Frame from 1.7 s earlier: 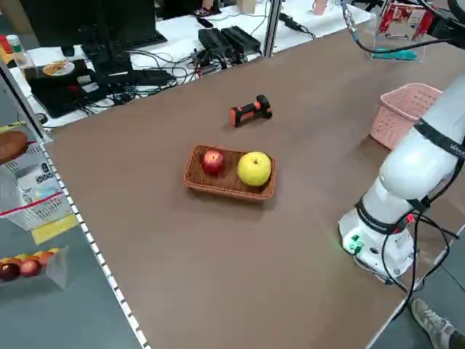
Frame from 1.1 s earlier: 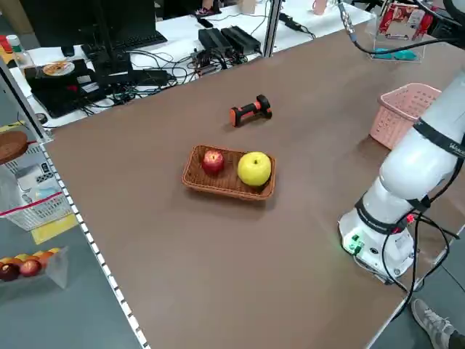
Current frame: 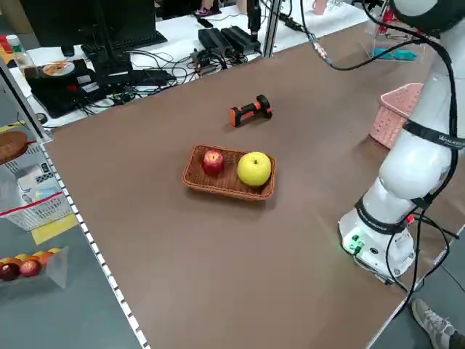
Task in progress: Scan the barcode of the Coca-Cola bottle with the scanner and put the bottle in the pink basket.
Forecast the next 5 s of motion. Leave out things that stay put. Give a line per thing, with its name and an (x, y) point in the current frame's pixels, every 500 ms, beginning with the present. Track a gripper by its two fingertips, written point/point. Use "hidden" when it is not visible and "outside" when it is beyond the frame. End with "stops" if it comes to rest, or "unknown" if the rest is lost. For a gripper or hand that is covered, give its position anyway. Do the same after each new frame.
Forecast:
black and orange barcode scanner: (251, 111) (251, 111) (251, 111) (251, 111) (251, 111) (251, 111) (251, 111) (251, 111) (251, 111) (252, 103) (260, 86)
robot's left gripper: (251, 29)/(254, 41) (238, 55)/(248, 66) (241, 70)/(253, 80) (244, 84)/(255, 94) (244, 92)/(255, 103) (244, 91)/(254, 103) (244, 96)/(253, 108) (243, 99)/(253, 112) (245, 104)/(253, 116) (247, 108)/(251, 113) (254, 79)/(259, 84)
robot's right gripper: outside (401, 2)/(395, 4) (397, 3)/(392, 5) (396, 7)/(391, 9) (395, 9)/(392, 10) (395, 10)/(392, 11) (395, 10)/(392, 11) (397, 5)/(394, 6) outside outside outside

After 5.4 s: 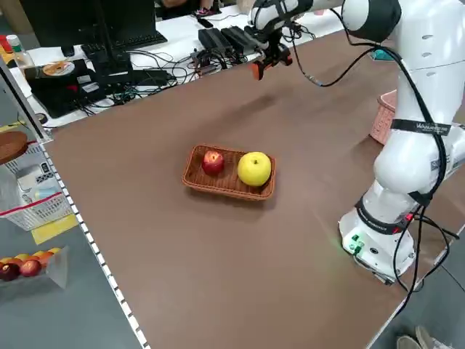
black and orange barcode scanner: (272, 63) (288, 54) (300, 48) (306, 45) (306, 45) (305, 45) (305, 44) (305, 44) (304, 44) (290, 62) (276, 80)
Coca-Cola bottle: hidden hidden (339, 39) (337, 41) (336, 40) (336, 39) (335, 37) (350, 41) (365, 45) hidden hidden
robot's left gripper: (268, 61)/(274, 65) (286, 54)/(291, 59) (296, 43)/(301, 47) (301, 43)/(306, 47) (300, 43)/(306, 47) (300, 43)/(306, 47) (300, 42)/(306, 47) (300, 42)/(306, 46) (300, 43)/(305, 47) (278, 63)/(283, 67) (261, 85)/(266, 89)
robot's right gripper: (383, 7)/(380, 6) (363, 16)/(360, 13) (353, 28)/(350, 25) (351, 28)/(349, 25) (351, 28)/(348, 24) (351, 27)/(348, 24) (350, 23)/(348, 19) (353, 25)/(351, 21) (382, 19)/(379, 17) (429, 8)/(425, 7) (439, 44)/(436, 46)

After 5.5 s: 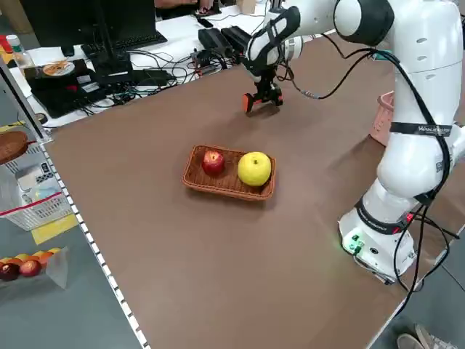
black and orange barcode scanner: (262, 98) (259, 102) (257, 104) stops
robot's left gripper: (259, 97)/(264, 102) (254, 102)/(259, 107) (253, 104)/(257, 109) (252, 104)/(256, 109) (249, 94)/(257, 106) (229, 62)/(233, 75) (193, 60)/(185, 71) (202, 42)/(186, 49) (245, 12)/(227, 17) (259, 11)/(242, 18) (262, 15)/(245, 23)
robot's right gripper: (419, 66)/(416, 68) (417, 87)/(414, 89) (416, 83)/(410, 87) (414, 51)/(403, 55) (409, 6)/(395, 7) outside outside outside outside outside outside

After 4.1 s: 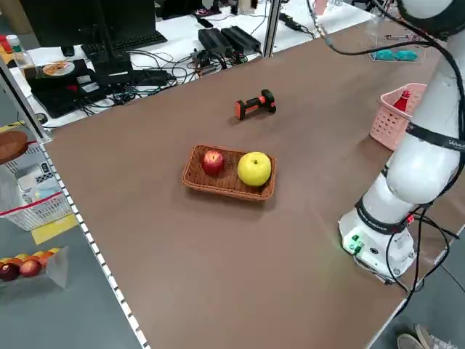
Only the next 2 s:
robot's left gripper: (254, 7)/(236, 13) (257, 14)/(241, 22) (264, 14)/(248, 22) (267, 11)/(250, 19) (263, 11)/(243, 16)

